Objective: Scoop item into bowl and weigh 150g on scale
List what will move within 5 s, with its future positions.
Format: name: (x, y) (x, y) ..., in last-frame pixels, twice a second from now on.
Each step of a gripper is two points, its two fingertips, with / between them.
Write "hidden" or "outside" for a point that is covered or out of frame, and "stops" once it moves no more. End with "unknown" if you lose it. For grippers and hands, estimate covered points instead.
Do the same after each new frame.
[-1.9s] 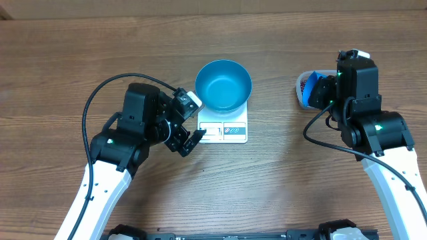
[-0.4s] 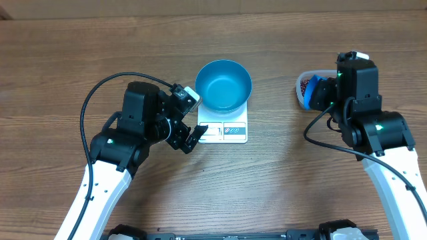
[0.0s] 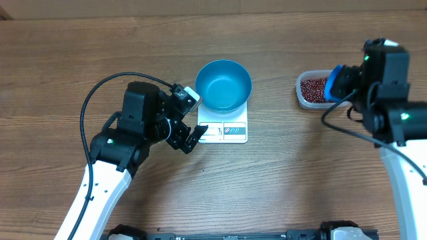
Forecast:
blue measuring scoop: (335, 83) (343, 84) (350, 87) (340, 88) (340, 81) (340, 82) (338, 84) (336, 87) (333, 90) (327, 91) (323, 91)
robot's right gripper: (348, 76)/(348, 76) (351, 66)/(351, 66) (350, 69)/(350, 69) (333, 72)/(333, 72) (338, 64)/(338, 64) (337, 67)/(337, 67) (333, 68)/(333, 68) (330, 71)/(330, 71) (327, 75)/(327, 75) (315, 77)/(315, 77) (311, 78)/(311, 78)

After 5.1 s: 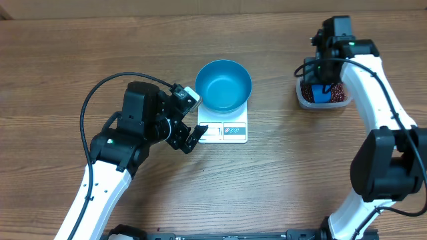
blue measuring scoop: (322, 91) (323, 90) (323, 89) (325, 89) (328, 88) (330, 86) (331, 85) (324, 75) (312, 69) (281, 70) (253, 74)
robot's right gripper: (312, 78)/(312, 78) (318, 80)/(318, 80) (321, 81)/(321, 81) (330, 83)/(330, 83) (338, 83)/(338, 83) (346, 83)/(346, 83) (348, 80)/(348, 80) (345, 73)/(345, 73) (334, 66)/(334, 66) (300, 64)/(300, 64) (260, 66)/(260, 66)

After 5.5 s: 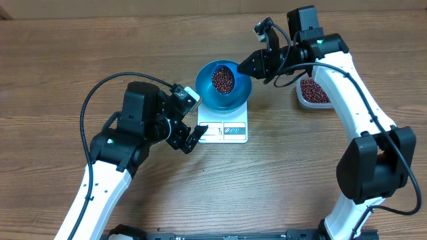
blue measuring scoop: (226, 78) (226, 75) (227, 75) (226, 77) (225, 79) (226, 80) (225, 79) (226, 76) (227, 71) (233, 61) (253, 53)
robot's right gripper: (240, 69)/(240, 69) (236, 66)/(236, 66) (236, 68)/(236, 68) (237, 67)/(237, 67) (229, 73)/(229, 73) (230, 76)/(230, 76) (228, 78)/(228, 78) (229, 75)/(229, 75) (231, 69)/(231, 69) (237, 61)/(237, 61) (287, 48)/(287, 48)

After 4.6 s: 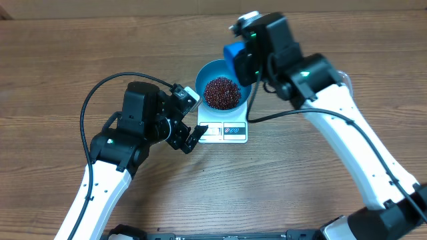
blue measuring scoop: (236, 58) hidden hidden hidden (332, 88) (325, 90) (318, 91) (322, 91) (334, 91) (330, 91) (323, 92)
robot's right gripper: (244, 57)/(244, 57) (296, 47)/(296, 47) (332, 55)/(332, 55) (328, 70)/(328, 70) (327, 76)/(327, 76) (320, 81)/(320, 81) (308, 82)/(308, 82) (316, 82)/(316, 82) (327, 81)/(327, 81) (320, 83)/(320, 83) (312, 88)/(312, 88)

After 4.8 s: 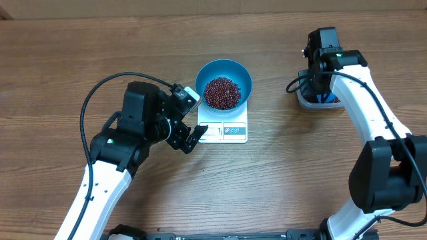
blue measuring scoop: (325, 93) (320, 92) (321, 90) (323, 89) (323, 89) (322, 89) (324, 87) (332, 87) (328, 83) (324, 79) (304, 74)
robot's right gripper: (315, 87)/(315, 87) (308, 88)/(308, 88) (318, 85)/(318, 85) (326, 87)/(326, 87) (322, 86)/(322, 86) (328, 86)/(328, 86) (336, 86)/(336, 86) (347, 85)/(347, 85) (344, 81)/(344, 81) (342, 78)/(342, 78) (324, 74)/(324, 74)

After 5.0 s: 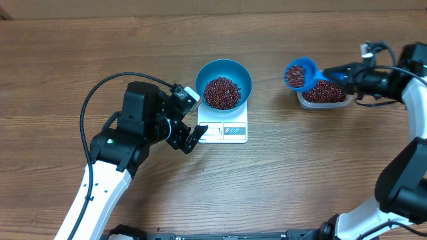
blue measuring scoop: (304, 74) (263, 70) (236, 66) (232, 63) (231, 62) (230, 62) (230, 62) (230, 62) (232, 64) (232, 67) (232, 69)
robot's right gripper: (324, 74)/(324, 74) (280, 69)/(280, 69) (250, 62)/(250, 62) (248, 61)/(248, 61) (243, 64)/(243, 64) (243, 64)/(243, 64) (243, 64)/(243, 64) (243, 64)/(243, 64) (244, 69)/(244, 69) stops

